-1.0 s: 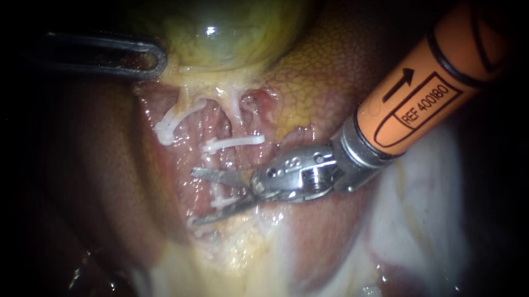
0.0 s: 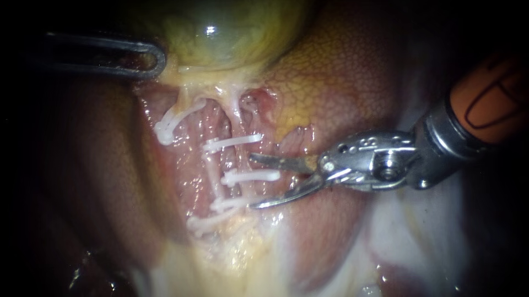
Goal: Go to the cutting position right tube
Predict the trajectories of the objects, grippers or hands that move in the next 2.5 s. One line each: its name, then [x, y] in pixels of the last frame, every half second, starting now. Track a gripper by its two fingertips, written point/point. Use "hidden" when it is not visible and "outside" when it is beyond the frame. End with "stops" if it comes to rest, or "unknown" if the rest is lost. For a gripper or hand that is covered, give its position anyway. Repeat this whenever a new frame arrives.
right gripper: [250, 156]/[250, 206] [252, 146]/[247, 186] [239, 151]/[226, 186] [201, 154]/[212, 193] [176, 165]/[195, 204] [174, 162]/[196, 205]

